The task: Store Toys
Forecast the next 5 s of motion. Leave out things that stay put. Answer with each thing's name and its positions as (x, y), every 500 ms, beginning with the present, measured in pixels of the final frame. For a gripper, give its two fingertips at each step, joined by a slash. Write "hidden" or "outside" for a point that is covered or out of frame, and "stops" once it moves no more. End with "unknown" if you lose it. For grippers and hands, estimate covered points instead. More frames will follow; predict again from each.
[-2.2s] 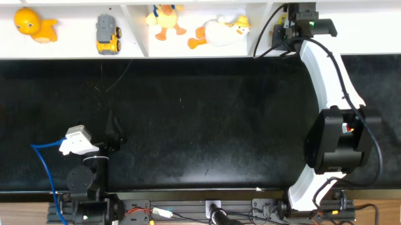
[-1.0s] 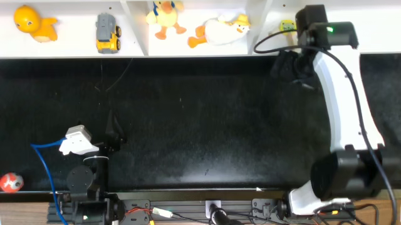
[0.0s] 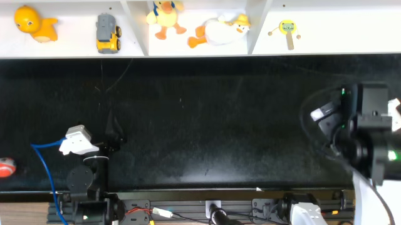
multicolored puzzle cube: hidden (353, 124) (353, 124) (353, 124) (353, 125) (353, 125) (353, 125) (352, 128) (364, 90) (360, 74) (355, 57)
red and silver ball: (5, 167) (9, 170) (9, 176) stops
robot's right gripper: (328, 118)/(353, 151) (358, 111)/(376, 144) (360, 106)/(378, 136) (352, 112)/(368, 140) (352, 112)/(368, 140) (350, 114)/(364, 140) (349, 120)/(359, 136) (349, 124)/(358, 137) (358, 83)/(372, 94) (348, 67)/(367, 72) (340, 47)/(358, 47)

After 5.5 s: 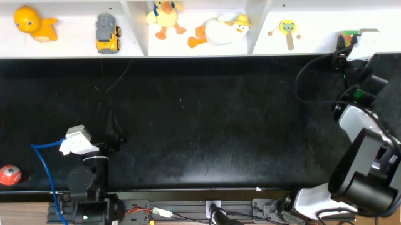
multicolored puzzle cube: (351, 41) (350, 35) (343, 21) (341, 25) stops
robot's right gripper: (343, 37)/(361, 37) (343, 26)/(360, 26) (335, 17)/(351, 16) (326, 21)/(356, 22) (338, 37)/(369, 45) (300, 61)/(337, 60) (275, 85)/(313, 75) (273, 85)/(311, 75) (276, 85)/(315, 75) (274, 111)/(310, 108) (271, 113)/(301, 112)

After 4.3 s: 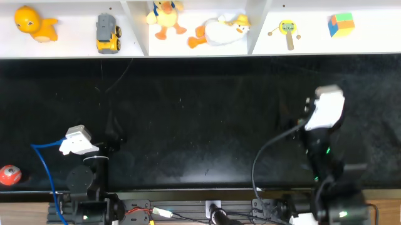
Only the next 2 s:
robot's right gripper: (279, 98)/(319, 91) (272, 113)/(303, 113) stops

